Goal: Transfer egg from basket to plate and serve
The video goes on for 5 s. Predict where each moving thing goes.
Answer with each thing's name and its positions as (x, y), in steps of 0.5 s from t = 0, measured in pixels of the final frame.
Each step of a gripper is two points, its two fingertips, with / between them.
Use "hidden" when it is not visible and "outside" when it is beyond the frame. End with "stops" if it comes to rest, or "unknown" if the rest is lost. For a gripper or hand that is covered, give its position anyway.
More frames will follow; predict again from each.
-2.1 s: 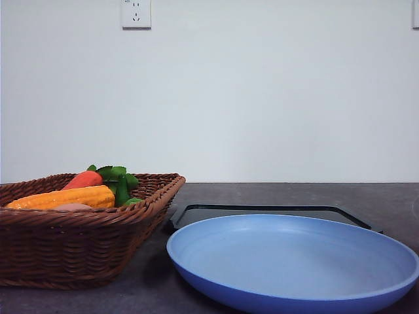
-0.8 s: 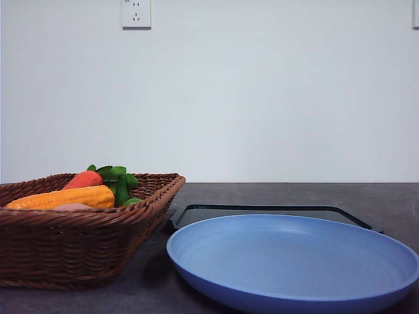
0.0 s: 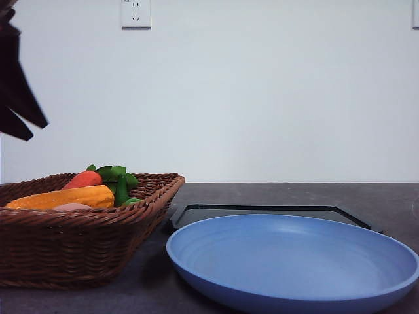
brown egg: (72, 226) (72, 226) (72, 226) (72, 226) (72, 226) (72, 226) (70, 218) (121, 160) (251, 95) (302, 174) (296, 198)
blue plate: (293, 264) (293, 264) (294, 263) (318, 249) (327, 233) (334, 222) (335, 222) (333, 222) (330, 223) (335, 232) (332, 230)
left gripper: (45, 126)/(30, 138) (57, 122)/(28, 146) (60, 121)/(30, 146) (80, 118)/(45, 149) (92, 178)/(55, 189) (99, 223)/(60, 219) (96, 219)/(56, 214) (151, 156)/(108, 157) (278, 82)/(236, 99) (334, 172)/(288, 167) (336, 198)/(289, 188)
right gripper: outside (399, 217)/(418, 229) (376, 251)/(405, 265) (399, 234)/(407, 243) (410, 219)/(414, 228) (417, 209)/(418, 218) (418, 209)/(418, 218) (418, 211)/(418, 220) (418, 214)/(418, 223) outside outside

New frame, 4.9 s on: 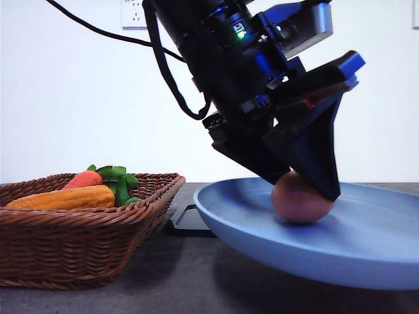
brown egg: (302, 197) (278, 199) (258, 196) (255, 198) (255, 204) (248, 205) stops
blue plate: (336, 234) (320, 220) (295, 203) (271, 202) (272, 207) stops
left gripper: (336, 198)/(289, 188) outside outside outside outside outside (46, 79)/(41, 80) (27, 85)/(21, 87) outside outside outside
right gripper: outside outside (364, 196)/(372, 203) (327, 200)/(334, 201) (322, 201)/(340, 211) (355, 142)/(374, 153) (381, 95)/(388, 98) (380, 83)/(384, 87) (381, 122)/(384, 128) (380, 124)/(383, 130) (379, 120)/(381, 126)

